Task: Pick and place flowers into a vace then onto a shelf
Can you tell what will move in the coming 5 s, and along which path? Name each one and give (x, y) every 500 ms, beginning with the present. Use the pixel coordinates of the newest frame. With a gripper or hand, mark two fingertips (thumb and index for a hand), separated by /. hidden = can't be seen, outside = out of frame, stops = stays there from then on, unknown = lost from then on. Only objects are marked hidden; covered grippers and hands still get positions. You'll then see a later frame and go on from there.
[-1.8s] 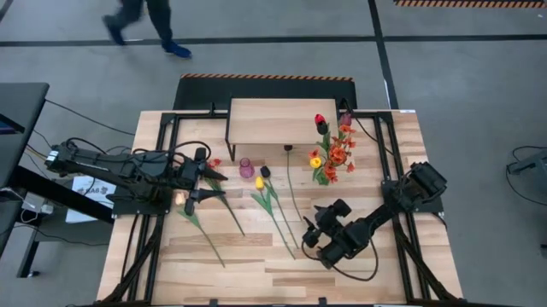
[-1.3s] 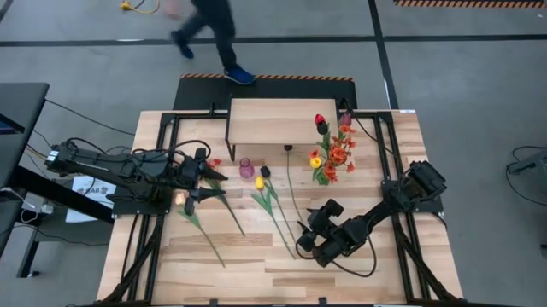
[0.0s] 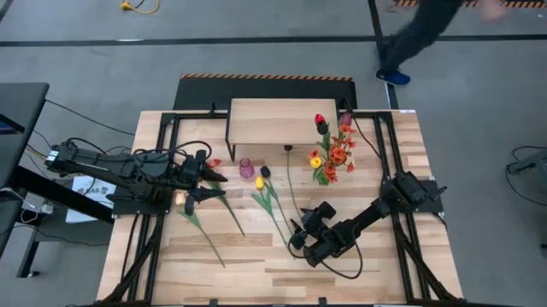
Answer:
black tulip with bare stem: (291, 179) (291, 179) (286, 179) (280, 179) (281, 182) (278, 187) (269, 181) stops
human hand: (502, 14)/(494, 20) (538, 28)/(532, 32) (544, 33)/(539, 38) outside outside outside outside outside outside outside outside
robot's left gripper: (228, 180)/(226, 191) (228, 180)/(226, 191) (228, 180)/(226, 191) (228, 180)/(226, 191) (228, 180)/(226, 191) (228, 180)/(226, 191) (241, 184)/(240, 196) (267, 193)/(266, 205) (273, 187)/(272, 199) (273, 180)/(273, 191) (274, 181)/(274, 189)
robot's right gripper: (292, 219)/(301, 209) (294, 218)/(303, 209) (298, 213)/(302, 210) (302, 216)/(302, 216) (304, 226)/(304, 226) (302, 226)/(302, 226) stops

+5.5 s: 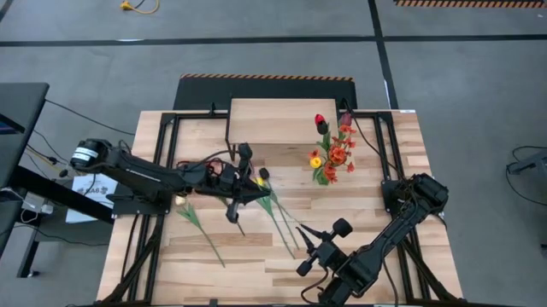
black tulip with bare stem: (265, 184) (232, 159) (216, 141) (226, 138) (228, 140) (225, 138) (223, 137) (223, 137) (227, 139) (228, 143) (228, 149)
robot's left gripper: (270, 192)/(269, 192) (242, 170)/(242, 171) (226, 147)/(226, 147) (235, 148)/(235, 148) (237, 148)/(237, 148) (236, 146)/(236, 146) (228, 143)/(228, 143) (232, 145)/(232, 145) (236, 148)/(237, 148) (234, 146)/(237, 154) (234, 150)/(237, 160)
robot's right gripper: (298, 227)/(300, 225) (289, 226)/(298, 216) (285, 223)/(295, 212) stops

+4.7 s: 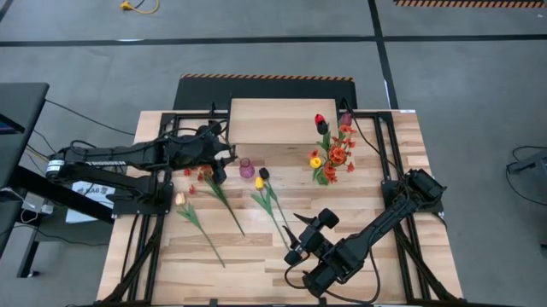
black tulip with bare stem: (227, 146) (229, 151) (230, 153) (232, 151) (238, 146) (245, 141) stops
robot's left gripper: (233, 147)/(237, 156) (234, 154)/(236, 164) (231, 160)/(232, 171) (234, 156)/(235, 166) (234, 159)/(235, 169) (231, 164)/(232, 174) (237, 181)/(237, 194) (234, 198)/(232, 211) stops
robot's right gripper: (285, 225)/(294, 214) (285, 225)/(294, 214) (285, 225)/(294, 214) (285, 225)/(294, 214) (284, 225)/(294, 214) (284, 228)/(292, 217) (285, 229)/(293, 218) (279, 222)/(287, 213) (276, 215)/(284, 207) (274, 209)/(283, 201) (274, 205)/(282, 197)

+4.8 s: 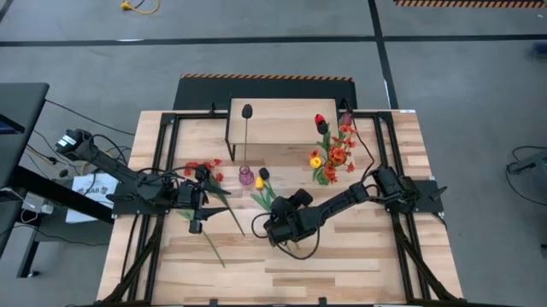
black tulip with leaves: (277, 204) (277, 204) (279, 203) (281, 203) (284, 206) (282, 210) (279, 214) (272, 217) (259, 211) (254, 206) (250, 204)
robot's left gripper: (231, 194)/(230, 208) (231, 195)/(230, 208) (231, 195)/(230, 208) (231, 195)/(230, 209) (231, 196)/(230, 209) (232, 197)/(231, 210) (235, 203)/(233, 216) (248, 197)/(247, 210) (260, 201)/(258, 214) (263, 205)/(261, 218) (262, 208)/(262, 211)
robot's right gripper: (274, 206)/(283, 198) (274, 203)/(282, 195) (277, 202)/(280, 199) (281, 202)/(281, 202) (286, 201)/(286, 201) (285, 206)/(285, 206) (281, 213)/(281, 213) (275, 218)/(275, 218) (266, 213)/(266, 213) stops

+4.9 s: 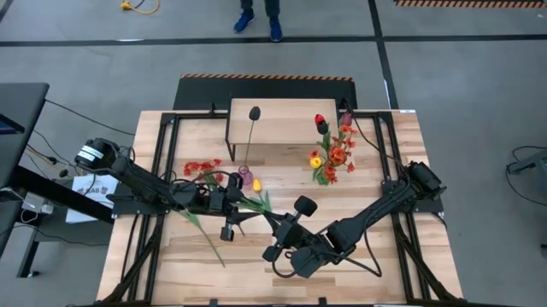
black tulip with leaves: (252, 206) (244, 199) (236, 192) (206, 170) (197, 156) (211, 154) (216, 153) (219, 155) (223, 158) stops
robot's left gripper: (262, 206)/(261, 212) (263, 209)/(263, 209) (243, 192)/(243, 192) (212, 166)/(212, 166) (208, 155)/(208, 155) (214, 151)/(214, 151) (219, 150)/(219, 150) (224, 151)/(225, 152) (223, 148)/(226, 155) (218, 147)/(221, 158) (209, 149)/(211, 160)
robot's right gripper: (264, 211)/(264, 211) (263, 213)/(265, 210) (263, 234)/(271, 218) (268, 230)/(276, 216) stops

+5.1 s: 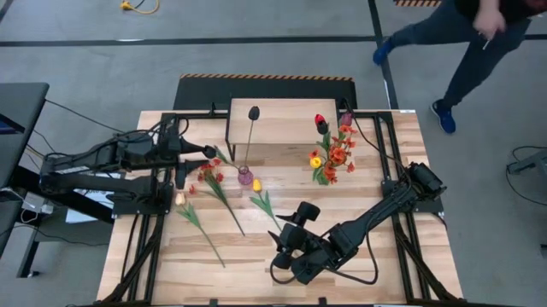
yellow tulip with leaves: (272, 216) (272, 216) (272, 216) (272, 216) (272, 215) (272, 215) (272, 214) (272, 215) (272, 215) (271, 220) (270, 231)
human hand: (503, 30)/(491, 38) (470, 7)/(471, 13) outside outside outside outside outside outside outside outside outside
robot's left gripper: (206, 149)/(208, 160) (199, 154)/(200, 164) stops
robot's right gripper: (269, 230)/(276, 216) (274, 226)/(281, 213) (273, 220)/(280, 209) (266, 221)/(273, 211) (265, 218)/(272, 208) (266, 217)/(272, 208) (270, 213)/(272, 211) (271, 213)/(271, 212) (271, 216)/(271, 216) (273, 224)/(273, 224) (270, 232)/(270, 232)

